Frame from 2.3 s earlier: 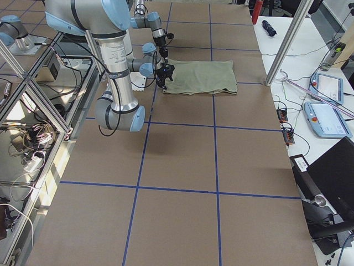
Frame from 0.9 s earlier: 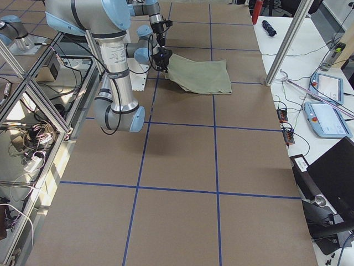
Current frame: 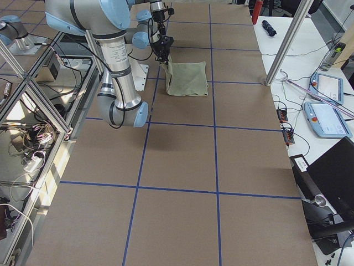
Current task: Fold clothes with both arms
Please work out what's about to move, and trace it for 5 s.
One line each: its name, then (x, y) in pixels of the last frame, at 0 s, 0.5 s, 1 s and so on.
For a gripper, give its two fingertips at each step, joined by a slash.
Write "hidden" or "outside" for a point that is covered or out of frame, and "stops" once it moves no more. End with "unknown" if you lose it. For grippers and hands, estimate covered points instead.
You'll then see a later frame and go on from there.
olive green shirt: (185, 78) (187, 78) (189, 78) (190, 78) (191, 78) (192, 78) stops
robot's left gripper: (164, 43)/(165, 43) (184, 50)/(184, 50) (196, 55)/(196, 55) (203, 58)/(203, 58) (204, 56)/(205, 59) (205, 51)/(206, 56) stops
robot's right gripper: (169, 64)/(168, 65) (187, 72)/(186, 72) (197, 75)/(196, 76) (202, 79)/(202, 80) (206, 77)/(203, 81) (201, 69)/(197, 78) (193, 75)/(191, 83) (206, 84)/(204, 90) (225, 89)/(225, 96) (221, 79)/(219, 86) (214, 79)/(212, 85)

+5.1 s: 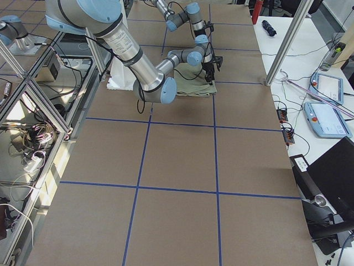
robot's left gripper: (205, 51)/(205, 56) (205, 51)/(205, 56) (205, 51)/(205, 56) (205, 52)/(205, 56) (205, 57)/(207, 60) (207, 62)/(208, 64) (207, 64)/(207, 64) (210, 61)/(210, 61) (212, 60)/(212, 60) (215, 44)/(214, 48) (213, 16)/(209, 22)
robot's right gripper: (213, 80)/(211, 85) (212, 84)/(212, 84) (217, 86)/(217, 87) (219, 87)/(218, 89) (220, 78)/(219, 86) (220, 78)/(218, 86) (220, 78)/(218, 86) (220, 78)/(218, 86) (219, 80)/(218, 88) (222, 83)/(223, 92) (223, 105)/(230, 116)

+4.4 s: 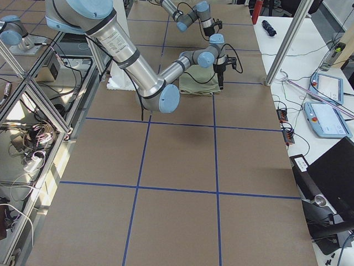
robot's left gripper: (215, 49)/(214, 52) (214, 22)/(210, 27) outside/(204, 2) outside outside stops
robot's right gripper: (221, 81)/(221, 90) (224, 99)/(229, 109) (212, 142)/(219, 157) (191, 172)/(193, 191) (186, 172)/(187, 192) stops

